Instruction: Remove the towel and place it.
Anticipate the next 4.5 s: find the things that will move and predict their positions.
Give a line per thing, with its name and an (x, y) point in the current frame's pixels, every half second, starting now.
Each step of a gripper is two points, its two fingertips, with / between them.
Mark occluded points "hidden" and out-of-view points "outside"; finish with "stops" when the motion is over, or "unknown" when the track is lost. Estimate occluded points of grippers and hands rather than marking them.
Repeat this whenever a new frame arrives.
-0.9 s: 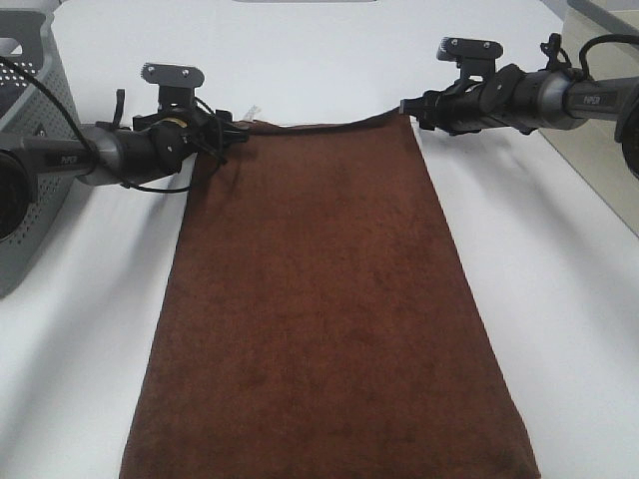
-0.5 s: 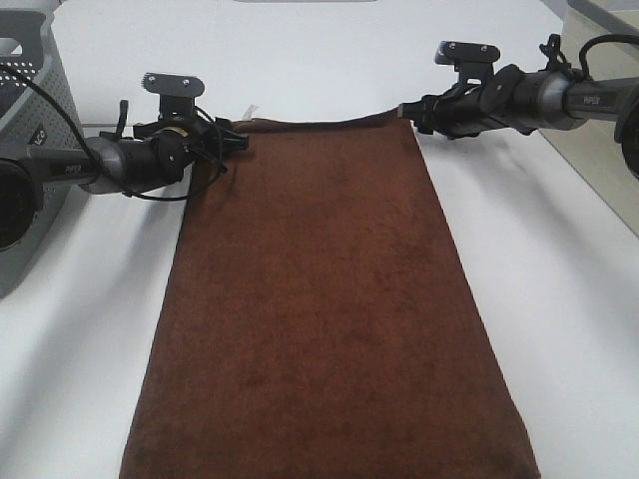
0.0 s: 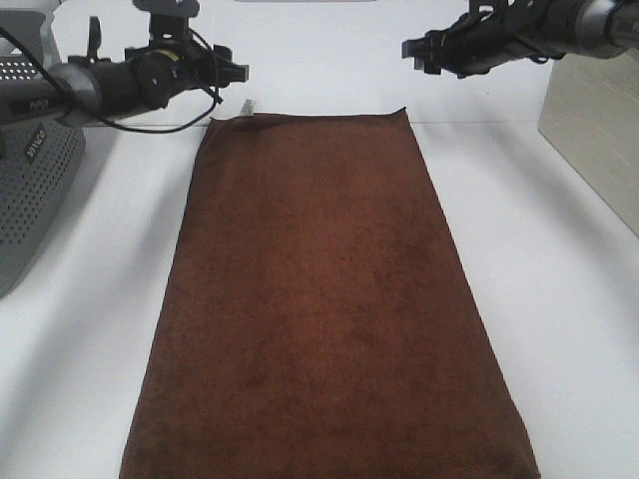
left gripper: (248, 74)/(231, 54) (219, 28)/(207, 16) outside outside outside outside outside outside outside outside
right gripper: (403, 50)/(415, 62) (428, 14)/(436, 9) outside outside outside outside outside outside outside outside

